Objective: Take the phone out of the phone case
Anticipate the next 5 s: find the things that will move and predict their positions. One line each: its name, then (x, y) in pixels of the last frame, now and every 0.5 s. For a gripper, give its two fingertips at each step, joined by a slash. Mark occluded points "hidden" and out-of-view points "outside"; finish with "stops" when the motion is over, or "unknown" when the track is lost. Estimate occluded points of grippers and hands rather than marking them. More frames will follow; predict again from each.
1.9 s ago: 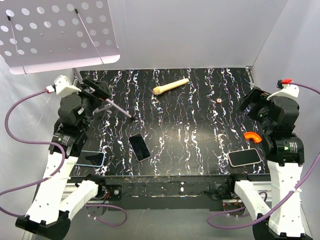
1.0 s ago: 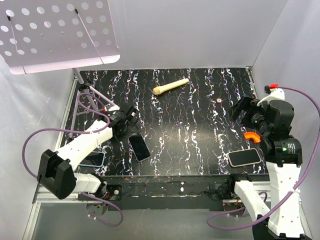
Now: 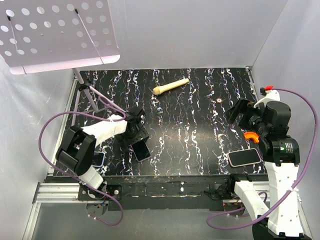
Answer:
black phone with purple edge: (139, 148) (138, 149) (138, 149) (148, 144) (161, 135) (168, 133) (178, 134) (182, 143) (176, 152) (174, 153) (180, 144)
clear phone case: (139, 148) (138, 149) (138, 149) (148, 144) (161, 135) (168, 133) (178, 134) (182, 143) (176, 152) (174, 153) (180, 144)
robot's left gripper: (129, 151)/(144, 142) (130, 151)/(144, 144) (131, 151)/(144, 144) (140, 149)/(152, 142) (161, 142)/(167, 129) (165, 137)/(168, 122) (163, 142)/(170, 125) (161, 130)/(174, 127) (170, 143)/(176, 148) (173, 152)/(173, 153) (179, 143)/(180, 143)
robot's right gripper: (226, 112)/(244, 116) (221, 113)/(238, 117) (204, 122)/(222, 122) (194, 129)/(210, 129) (170, 144)/(180, 141) (169, 138)/(172, 137) (178, 137)/(179, 137) (186, 146)/(187, 146) (181, 156)/(182, 155) (181, 155)/(182, 154) (184, 135)/(190, 135)

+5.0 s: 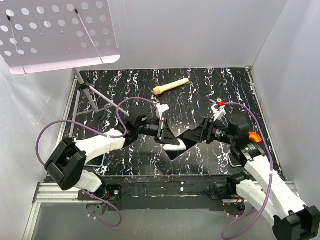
black phone with purple edge: (180, 145) (182, 132) (185, 128) (186, 129) (188, 131) (191, 129) (193, 127) (193, 127) (195, 126) (198, 123) (200, 120)
clear phone case: (180, 145) (182, 132) (185, 128) (186, 129) (188, 131) (191, 129) (193, 127) (193, 127) (195, 126) (198, 123) (200, 120)
robot's left gripper: (179, 143)/(180, 143) (182, 129)/(183, 128) (185, 129)/(185, 128) (185, 128)/(186, 128) (188, 132)/(188, 131) (170, 132)/(175, 132) (177, 137)/(178, 137) (179, 139)/(179, 139) (180, 139)/(180, 139) (184, 135)/(184, 135) (186, 133)/(185, 134)
robot's right gripper: (184, 135)/(190, 135) (191, 125)/(193, 129) (189, 121)/(189, 123) (189, 121)/(189, 122) (187, 125)/(187, 126) (192, 122)/(192, 122) (192, 123)/(192, 123) (192, 122)/(192, 122) (194, 121)/(194, 121) (197, 116)/(196, 116) (196, 112)/(196, 112)

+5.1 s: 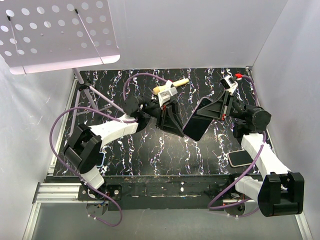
black phone with purple edge: (200, 119) (201, 116) (202, 112) (199, 113) (199, 113) (196, 114) (194, 119) (194, 120) (194, 120) (195, 119) (195, 118)
clear phone case: (200, 119) (201, 116) (202, 112) (199, 113) (199, 113) (196, 115) (194, 119) (194, 120) (194, 120) (195, 119) (195, 118)
robot's left gripper: (186, 133)/(185, 134) (188, 131)/(186, 132) (189, 126)/(189, 127) (192, 124)/(193, 124) (191, 117)/(192, 118) (178, 116)/(187, 120) (163, 124)/(169, 128) (178, 135)/(179, 135) (180, 138)/(181, 137) (184, 135)/(184, 134) (184, 131)/(186, 129)
robot's right gripper: (196, 111)/(196, 112) (195, 107)/(194, 107) (197, 102)/(196, 102) (195, 102)/(194, 102) (195, 99)/(194, 100) (191, 102)/(190, 103) (189, 109)/(189, 109) (189, 110)/(189, 110) (190, 110)/(190, 110) (191, 108)/(191, 109) (192, 107)/(192, 107)

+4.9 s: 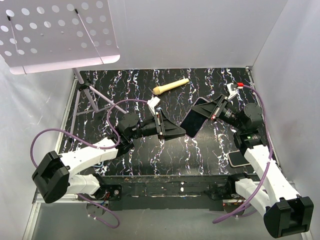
black phone with purple edge: (195, 118) (195, 119) (195, 119) (195, 121) (190, 114) (183, 107) (179, 104) (179, 104) (176, 105) (177, 116) (178, 110)
clear phone case: (195, 118) (195, 119) (195, 119) (195, 121) (190, 114) (183, 107) (181, 104) (185, 105) (205, 114) (217, 118) (216, 119)
robot's left gripper: (185, 132)/(185, 130) (185, 129)/(186, 128) (187, 123)/(188, 123) (194, 129)/(194, 129) (189, 120)/(189, 120) (179, 109)/(179, 109) (179, 110)/(179, 109) (179, 110)/(179, 109) (175, 109)/(175, 109) (178, 121)/(178, 121) (179, 113)/(179, 112)
robot's right gripper: (191, 107)/(192, 108) (191, 106)/(191, 106) (190, 109)/(190, 109) (189, 113)/(189, 113) (188, 118)/(189, 120) (190, 121)/(191, 122) (188, 120)/(189, 121) (185, 119)/(185, 119) (205, 137)/(205, 137) (215, 131)/(215, 131) (213, 134)/(213, 134)

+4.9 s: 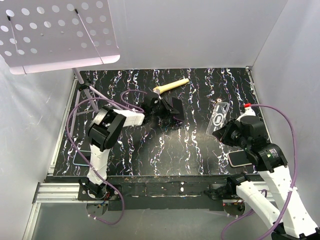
clear phone case: (218, 119) (209, 120) (207, 120) (198, 126) (184, 136) (179, 141) stops
robot's left gripper: (178, 114)/(179, 113) (178, 116)/(179, 115) (174, 119)/(178, 115) (161, 120)/(172, 113) (146, 120)/(158, 117) (146, 118)/(159, 116) (150, 115)/(162, 113) (151, 114)/(163, 112) (152, 115)/(164, 113) (153, 115)/(164, 114) (154, 117)/(166, 115)
robot's right gripper: (215, 133)/(215, 133) (207, 134)/(207, 134) (204, 134)/(204, 134) (193, 142)/(193, 142) (182, 147)/(182, 147) (183, 143)/(193, 149) (235, 136)/(242, 150) (245, 151)/(248, 167) (242, 150)/(247, 164) (241, 150)/(246, 163) (246, 148)/(250, 162)

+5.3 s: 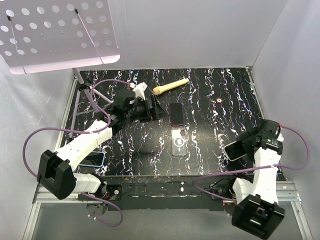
phone in cream case: (239, 148) (201, 138) (190, 135) (183, 133) (174, 128) (168, 126) (171, 124) (174, 122) (175, 120) (174, 121) (172, 121)
robot's left gripper: (157, 118)/(169, 115) (169, 119)/(177, 114) (179, 125)/(186, 121) (186, 126)/(187, 125) (165, 110)/(166, 110) (172, 115)/(172, 115) (176, 116)/(176, 115) (176, 117)/(177, 116) (179, 114)/(179, 114) (179, 116)/(179, 115) (176, 117)/(175, 116)
robot's right gripper: (238, 140)/(246, 153) (189, 134)/(200, 132) (182, 135)/(192, 131) (178, 134)/(190, 131) (180, 138)/(191, 134) (183, 142)/(186, 140) (174, 137)/(174, 137) (173, 133)/(174, 133) (176, 140)/(176, 138) (175, 143)/(175, 142) (169, 145)/(169, 143)

